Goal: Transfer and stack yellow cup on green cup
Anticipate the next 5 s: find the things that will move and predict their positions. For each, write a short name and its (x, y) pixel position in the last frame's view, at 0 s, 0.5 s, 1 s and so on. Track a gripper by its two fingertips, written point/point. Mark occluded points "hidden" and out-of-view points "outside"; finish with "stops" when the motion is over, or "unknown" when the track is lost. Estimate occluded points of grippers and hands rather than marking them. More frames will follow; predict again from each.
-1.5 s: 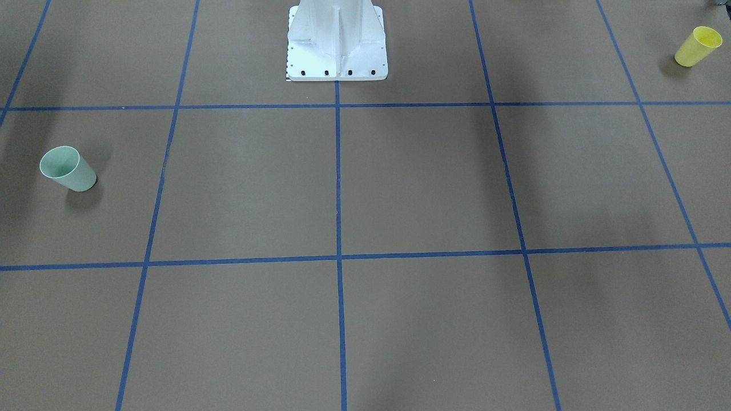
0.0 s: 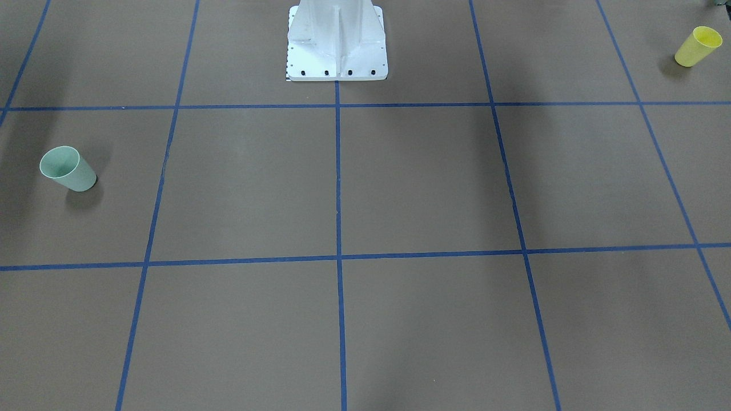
robot's left gripper: outside outside outside outside outside outside outside outside (714, 66)/outside (700, 61)/(729, 82) (695, 58)/(724, 75)

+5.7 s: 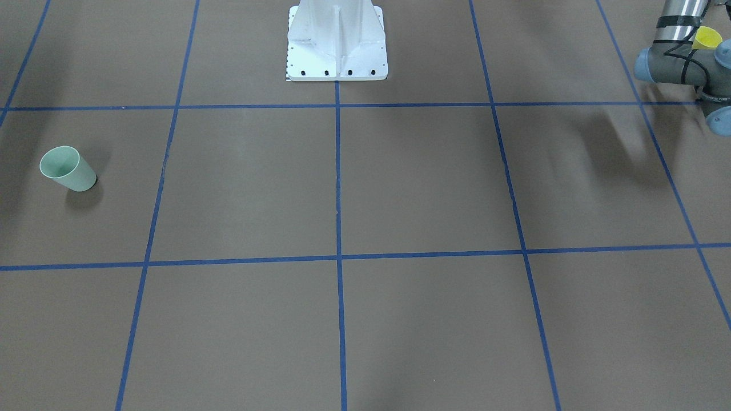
yellow cup: (698, 47) (698, 47) (698, 47) (699, 46) (700, 46) (701, 45) (702, 43) (706, 38) (713, 23) (721, 9) hidden
robot's left gripper: (688, 49)/(717, 62) (684, 45)/(713, 56) (682, 42)/(711, 51) (683, 40)/(711, 48) (682, 40)/(709, 48) (684, 41)/(704, 47) (684, 41)/(704, 48) (690, 34)/(709, 42) (705, 12)/(725, 21) outside outside

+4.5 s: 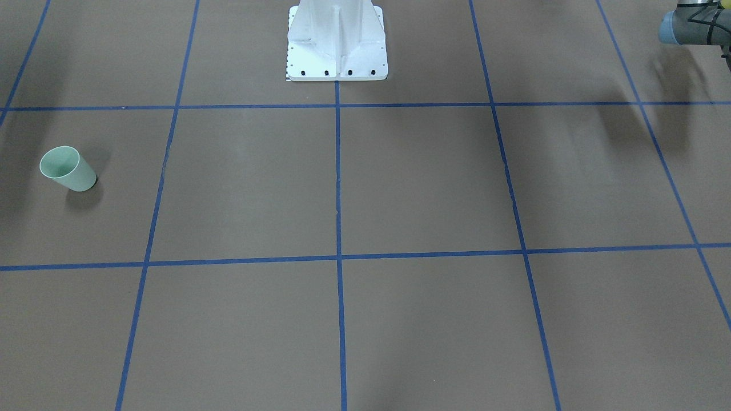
yellow cup: (721, 9) hidden hidden hidden hidden hidden hidden hidden hidden (568, 103) (521, 112)
robot's left gripper: outside outside outside outside outside outside outside outside/(726, 162) (660, 147)/(622, 119) (538, 132)/(516, 102) (484, 137)/(469, 108)
robot's right gripper: outside outside outside outside outside outside outside outside outside (51, 165)/outside (206, 135)/(157, 160)

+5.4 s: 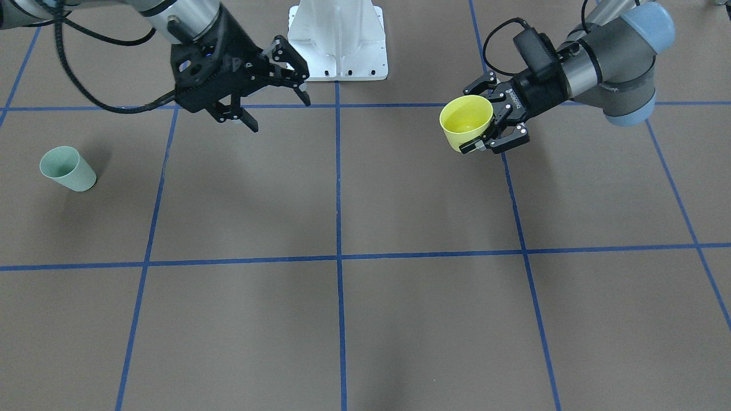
yellow cup: (466, 122) (436, 123) (407, 124) (396, 120) (390, 115) (386, 110) (385, 109) (383, 109) (378, 111) (369, 115) (313, 145)
robot's left gripper: (459, 149)/(446, 121) (423, 152)/(411, 127) (400, 150)/(388, 126) (391, 144)/(380, 120) (384, 137)/(373, 113) (380, 132)/(370, 108) (380, 131)/(369, 106) (379, 128)/(369, 104) (381, 127)/(368, 94) stops
robot's right gripper: (309, 105)/(261, 129) (364, 83)/(317, 106) (387, 92)/(339, 109) (390, 97)/(343, 115) (391, 98)/(344, 116) (389, 103)/(343, 120) (389, 105)/(347, 120) (377, 112)/(365, 117) (370, 115)/(367, 116) (355, 125)/(352, 126) (318, 147)/(316, 148)

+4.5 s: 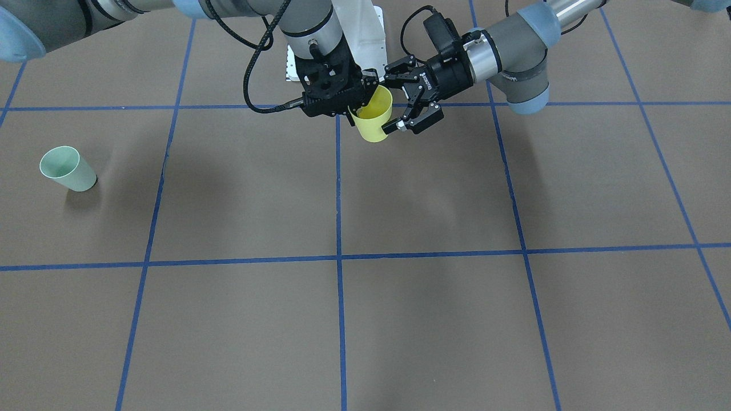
yellow cup: (372, 113) (317, 143) (261, 173) (210, 190) (160, 188) (103, 176) (46, 163) (39, 158) (40, 154) (43, 153) (50, 157)
robot's left gripper: (382, 128)/(369, 95) (383, 131)/(370, 98) (403, 151)/(382, 120) (468, 200)/(437, 173) (594, 225)/(550, 200) (727, 208)/(673, 184) outside outside outside outside outside
robot's right gripper: (356, 124)/(354, 125) (321, 146)/(319, 146) (248, 184)/(246, 184) (185, 202)/(183, 203) (146, 199)/(144, 199) (86, 190)/(83, 190) (29, 174)/(26, 175) (7, 159)/(5, 159) (7, 154)/(5, 154) (31, 161)/(29, 161) (31, 156)/(29, 157)

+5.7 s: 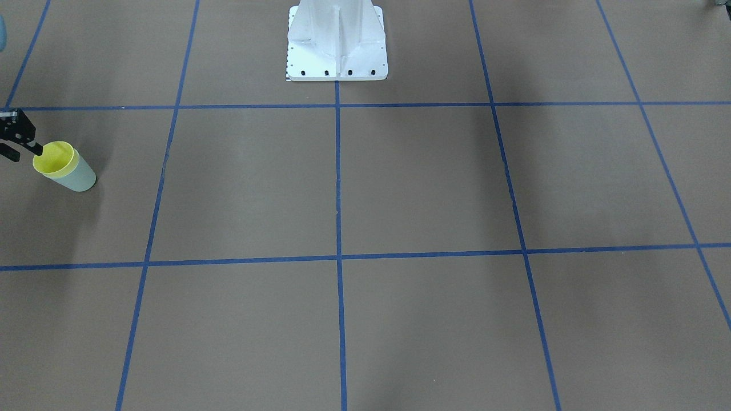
robot's right gripper: (41, 153)/(21, 159) (27, 152)/outside outside outside stops

